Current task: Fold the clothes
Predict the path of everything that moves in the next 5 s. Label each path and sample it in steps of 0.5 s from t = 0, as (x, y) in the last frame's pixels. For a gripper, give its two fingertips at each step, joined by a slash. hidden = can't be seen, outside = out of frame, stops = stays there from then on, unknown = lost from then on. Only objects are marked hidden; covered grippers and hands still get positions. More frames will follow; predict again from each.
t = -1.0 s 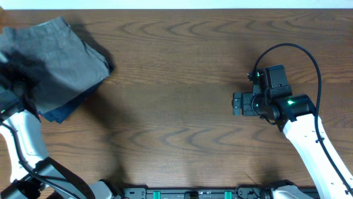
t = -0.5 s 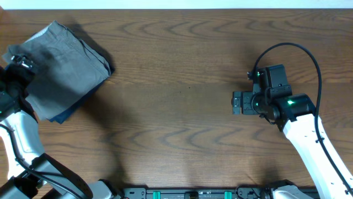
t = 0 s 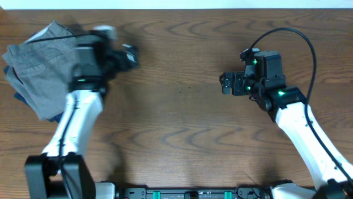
robot's left gripper: (118, 53)/(142, 52) (119, 112)/(145, 114) (106, 105)/(137, 108) (102, 114)/(134, 118) stops
robot's right gripper: (221, 78)/(246, 76) (240, 102)/(265, 107) (254, 97)/(285, 99) (269, 131)/(302, 135) (267, 140)/(300, 143) (267, 133)/(299, 136) (259, 116)/(291, 116) (254, 113)/(285, 111) stops

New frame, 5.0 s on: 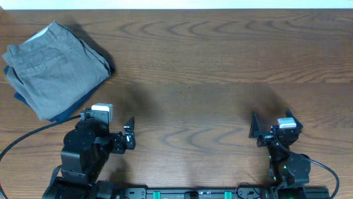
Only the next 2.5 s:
robot's left gripper: (102, 115)/(134, 118) (99, 125)/(130, 126) (100, 117)/(129, 117) (102, 112)/(130, 112) stops

